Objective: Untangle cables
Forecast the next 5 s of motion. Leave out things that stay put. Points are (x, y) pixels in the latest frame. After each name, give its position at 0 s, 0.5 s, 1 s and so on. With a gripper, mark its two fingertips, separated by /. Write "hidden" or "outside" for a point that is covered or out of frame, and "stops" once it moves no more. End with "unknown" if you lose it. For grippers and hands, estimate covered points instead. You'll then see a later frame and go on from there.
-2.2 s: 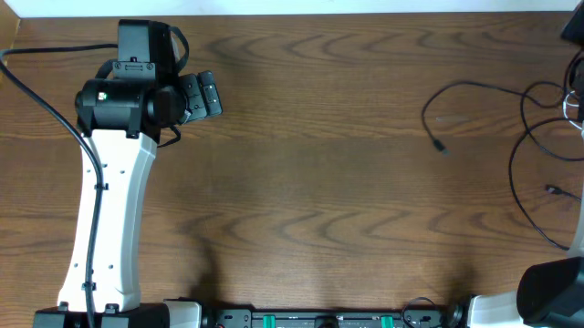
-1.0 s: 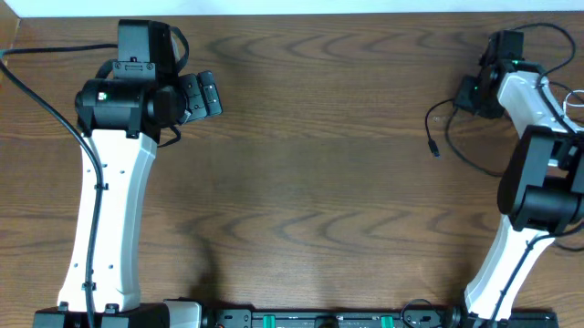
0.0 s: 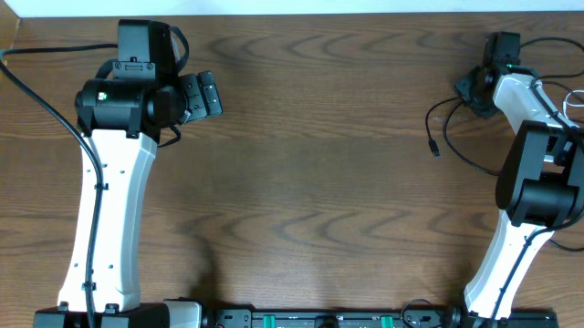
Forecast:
black USB cable: (479, 139) (484, 136) (484, 114) (492, 96) (515, 102) (537, 108) (543, 121) (537, 129) (529, 135) stops
robot's right gripper: (468, 93)/(477, 103) (465, 99)/(465, 99) (484, 39)/(484, 39) outside outside outside outside (565, 47)/outside (509, 35)/(562, 40) (433, 44)/(495, 28) (427, 95)/(490, 70)

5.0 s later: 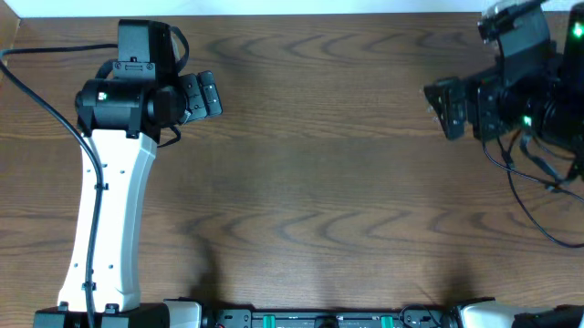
robot's left gripper: (160, 109)/(210, 96) (160, 109)/(210, 96) (160, 110)/(210, 96) (160, 109)/(210, 96) (160, 109)/(210, 96) (160, 109)/(210, 96) (160, 109)/(210, 96) (160, 109)/(210, 96) (129, 114)/(186, 98) (122, 154)/(177, 139) (137, 178)/(186, 167)
robot's right gripper: (426, 93)/(490, 67) (431, 86)/(497, 61) (446, 103)/(512, 84) (439, 162)/(498, 151) (425, 187)/(475, 179) stops

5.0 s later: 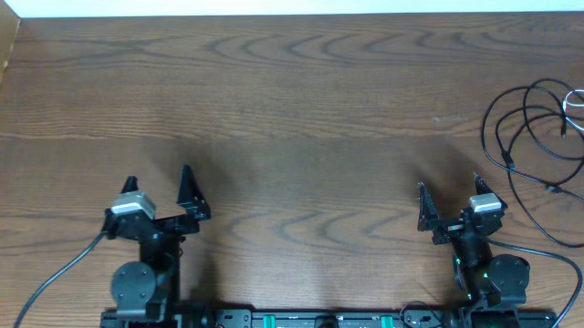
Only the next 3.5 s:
robot's left gripper: (137, 178)/(186, 167) (157, 189)/(201, 179) stops

